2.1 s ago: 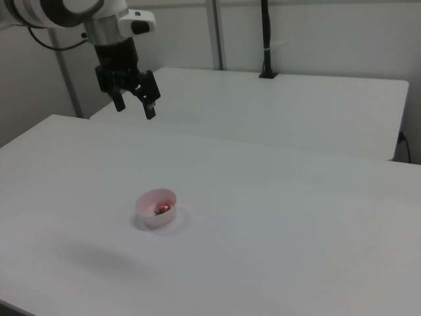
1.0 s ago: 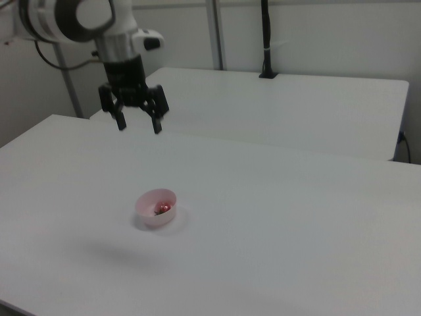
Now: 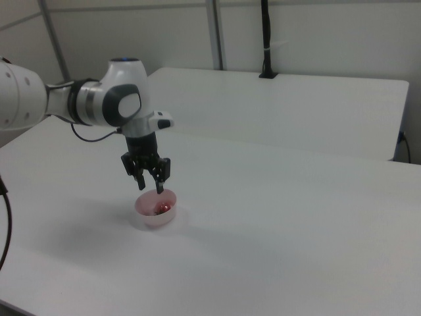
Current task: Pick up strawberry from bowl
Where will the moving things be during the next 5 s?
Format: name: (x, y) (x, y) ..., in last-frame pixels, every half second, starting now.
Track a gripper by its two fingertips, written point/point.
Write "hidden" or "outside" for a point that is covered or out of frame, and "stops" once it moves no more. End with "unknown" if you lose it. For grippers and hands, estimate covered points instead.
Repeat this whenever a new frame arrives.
red strawberry: (162, 209) (162, 209) (161, 209) (158, 209) (156, 210) (154, 211) (155, 211) stops
gripper: (161, 191)/(144, 188) (164, 202)/(145, 198) (167, 208)/(147, 204) (169, 213)/(150, 210) (169, 203)/(154, 201) (170, 204)/(152, 201) (168, 213)/(156, 205) (166, 209)/(161, 205) (163, 205)/(162, 204) (165, 208)/(159, 201) (161, 215)/(156, 201)

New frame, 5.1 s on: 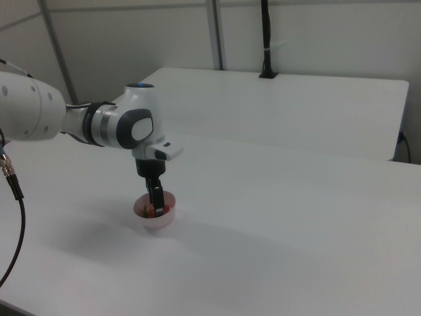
red strawberry: (158, 211) (159, 213) (160, 213) (159, 209) (160, 203) (162, 194) (169, 192) (189, 210) (209, 228) (225, 245) (225, 253)
gripper: (161, 217)/(156, 203) (157, 224)/(154, 214) (158, 222)/(155, 215) (159, 216)/(155, 210) (158, 210)/(154, 204) (157, 198)/(152, 192) (167, 194)/(161, 188) (193, 213)/(182, 208) (220, 239)/(207, 234) (229, 250)/(217, 244) (239, 232)/(210, 221)

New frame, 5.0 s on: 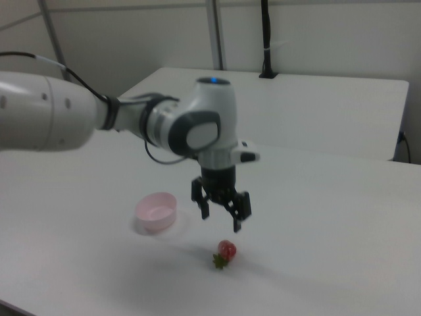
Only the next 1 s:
gripper: (239, 233)/(210, 222) (203, 176)/(176, 165) (159, 137)/(139, 125)

